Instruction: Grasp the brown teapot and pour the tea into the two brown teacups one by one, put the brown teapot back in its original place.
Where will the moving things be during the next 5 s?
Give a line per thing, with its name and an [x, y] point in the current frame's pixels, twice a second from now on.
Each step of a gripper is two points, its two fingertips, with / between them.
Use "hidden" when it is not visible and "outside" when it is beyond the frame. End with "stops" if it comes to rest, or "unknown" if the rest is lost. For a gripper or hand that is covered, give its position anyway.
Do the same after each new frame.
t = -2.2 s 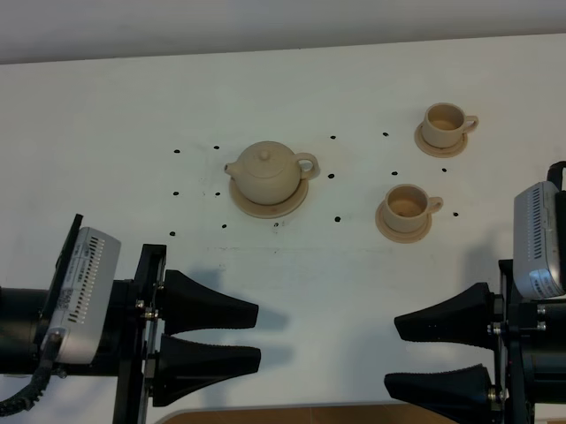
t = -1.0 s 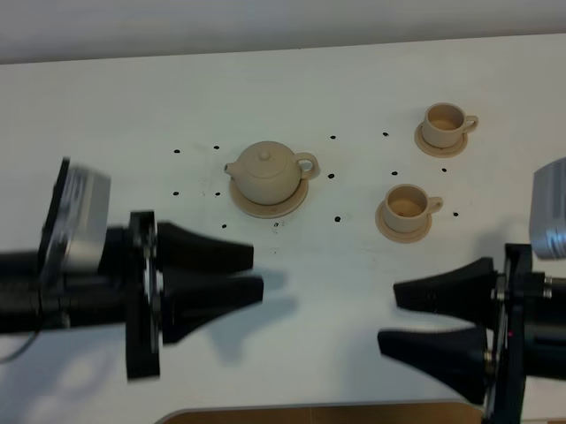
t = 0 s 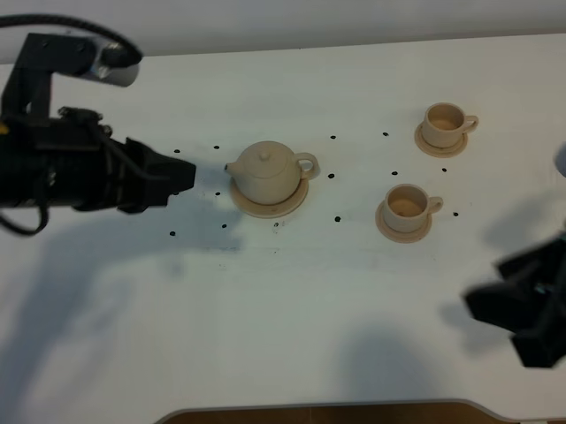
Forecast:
left gripper: [187, 170]/[195, 177] [226, 136]/[235, 146] [232, 130]/[241, 143] [235, 129]/[244, 142] [245, 130]/[253, 144] [274, 131]/[284, 145] [306, 130]/[315, 143] [316, 143]/[327, 153] [311, 154]/[325, 164] [313, 163]/[328, 174] [305, 183]/[322, 196]

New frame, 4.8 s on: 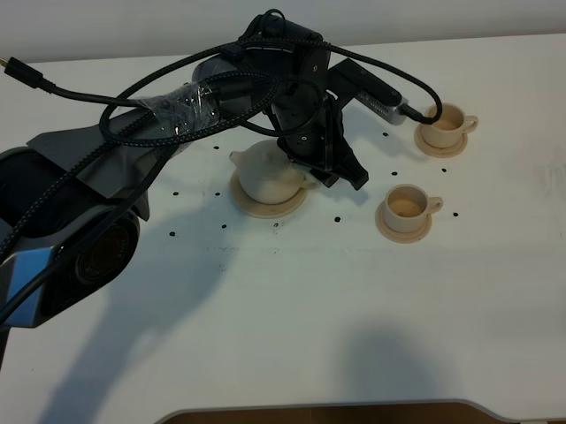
left gripper: [314, 173]/[329, 185] [292, 196]/[313, 212] [284, 194]/[302, 209] [285, 197]/[305, 213] [285, 203]/[306, 218] [282, 208]/[303, 223] [279, 210]/[301, 226] [272, 210]/[295, 225] [259, 207]/[284, 217] [246, 203]/[273, 209] [241, 202]/[268, 205]

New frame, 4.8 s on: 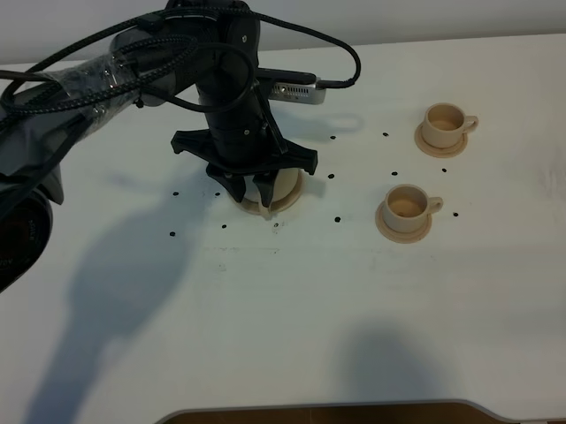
brown teapot: [265, 171] [265, 172] [264, 172] [264, 172] [265, 172] [265, 172] [266, 172] [267, 171] [265, 160] [313, 140] [342, 143]
left gripper: [239, 201]/[266, 205] [244, 202]/[272, 205] [248, 201]/[276, 204] [250, 200]/[278, 201] [248, 199]/[275, 200] [245, 199]/[270, 200] [248, 200]/[265, 201] [248, 200]/[261, 201] [238, 185]/[250, 188] [267, 158]/[275, 164] [293, 146]/[296, 155]

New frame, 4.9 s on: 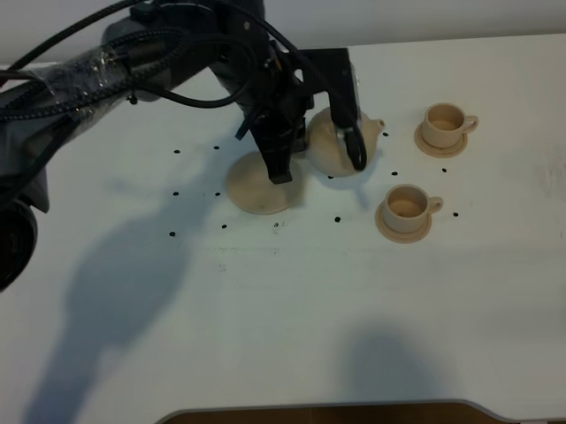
brown teapot: [341, 141] [347, 153] [356, 163] [363, 166] [365, 161] [367, 159] [367, 162] hidden hidden hidden hidden
left gripper: [292, 145]/[295, 155] [298, 149]/[299, 159] [307, 155]/[306, 164] [316, 155]/[315, 164] [322, 146]/[320, 156] [328, 140]/[324, 149] [335, 136]/[330, 144] [342, 131]/[337, 138] [348, 127]/[342, 134] [352, 124]/[347, 131] [359, 123]/[353, 129]

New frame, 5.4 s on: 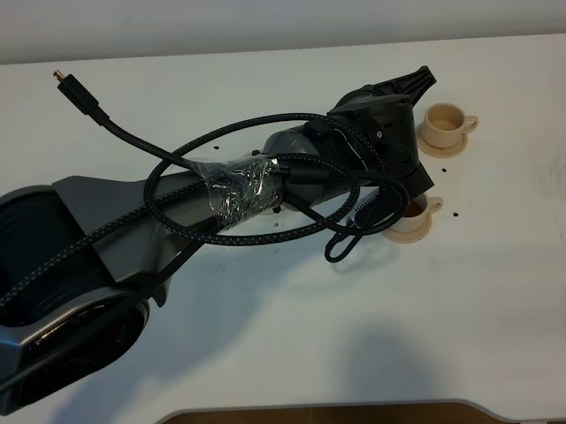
brown teapot: hidden hidden hidden hidden hidden hidden hidden [382, 165] [374, 166] [367, 167] [376, 107]
left gripper: [363, 122]/[356, 127] [365, 119]/[358, 124] [367, 116]/[360, 122] [370, 115]/[363, 120] [373, 112]/[366, 117] [365, 122]/[358, 128] [352, 136]/[347, 143] [340, 146]/[337, 155] [331, 157]/[330, 166] [321, 168]/[324, 177] [330, 119]/[334, 129]

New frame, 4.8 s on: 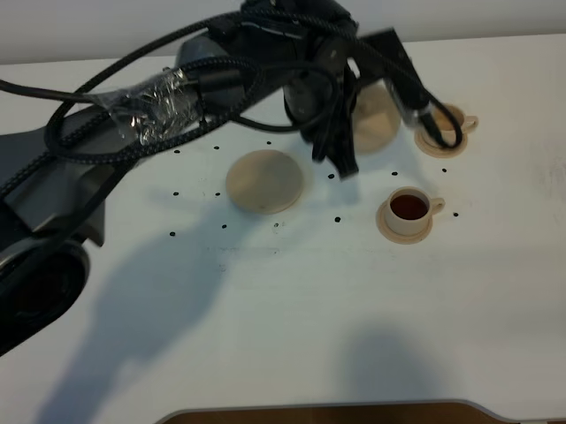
brown teapot: [367, 120] [389, 96] [394, 91] [397, 83] [400, 83] [406, 81] [413, 75] [421, 70] [425, 64] [425, 59] [425, 57]
left gripper: [319, 132]/[324, 141] [345, 105]/[348, 115] [352, 94]/[353, 104] [357, 77]/[356, 86] [366, 67]/[363, 75] [375, 57]/[370, 65] [385, 48]/[379, 55] [395, 40]/[388, 46] [401, 32]/[394, 37] [403, 26]/[395, 30] [404, 22]/[396, 26]

